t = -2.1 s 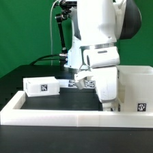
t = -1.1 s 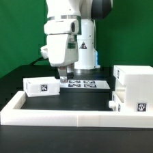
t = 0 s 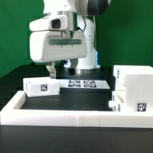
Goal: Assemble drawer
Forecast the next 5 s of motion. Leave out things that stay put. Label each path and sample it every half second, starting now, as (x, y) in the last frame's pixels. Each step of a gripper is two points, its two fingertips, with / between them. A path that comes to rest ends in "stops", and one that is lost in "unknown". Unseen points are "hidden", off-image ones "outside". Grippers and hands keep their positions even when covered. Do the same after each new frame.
white drawer tray with knob: (41, 87) (41, 87) (41, 87) (41, 87) (41, 87) (41, 87) (41, 87) (50, 87) (61, 86) (70, 84) (76, 84)
gripper: (55, 78)/(70, 75) (50, 74)/(69, 72) (47, 75)/(66, 73) (45, 77)/(63, 75) (44, 85)/(61, 83) (45, 89)/(63, 87) (51, 88)/(55, 88) (54, 88)/(56, 88) (76, 86)/(77, 86) (84, 84)/(85, 84) (82, 85)/(82, 85)

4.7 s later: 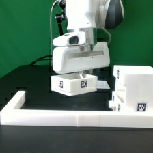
white drawer tray with knob: (74, 84) (78, 85) (83, 85) (93, 85) (93, 85) (95, 86) (97, 87) (99, 87) (101, 88) (103, 89) (105, 89)
gripper: (84, 85)/(85, 84) (82, 85)/(82, 85) (82, 85)/(82, 85) (87, 84)/(87, 84) (87, 85)/(87, 84) (87, 85)/(87, 85) (91, 86)/(91, 85) (92, 86)/(92, 86) (93, 86)/(93, 86) (95, 87)/(95, 87) (95, 88)/(95, 87)

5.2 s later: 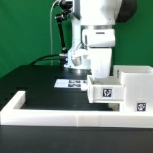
white drawer tray with knob: (106, 89) (108, 89) (110, 89) (113, 89) (115, 89) (116, 89) (116, 89) (116, 89) (116, 89) (116, 89) (118, 89)
gripper: (97, 88)/(96, 87) (98, 88)/(98, 87) (99, 88)/(99, 87) (103, 88)/(102, 87) (106, 87)/(106, 87) (107, 90)/(105, 85) (109, 79)/(106, 72) (93, 69)/(91, 63) (81, 83)/(79, 77) (79, 89)/(77, 82) (86, 88)/(82, 83)

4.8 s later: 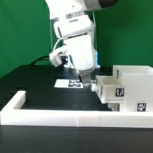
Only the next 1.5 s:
white drawer tray with knob: (116, 89) (122, 90) (127, 90) (132, 90)
gripper: (86, 88)/(82, 82) (90, 90)/(86, 84) (106, 91)/(102, 84) (118, 92)/(112, 85)

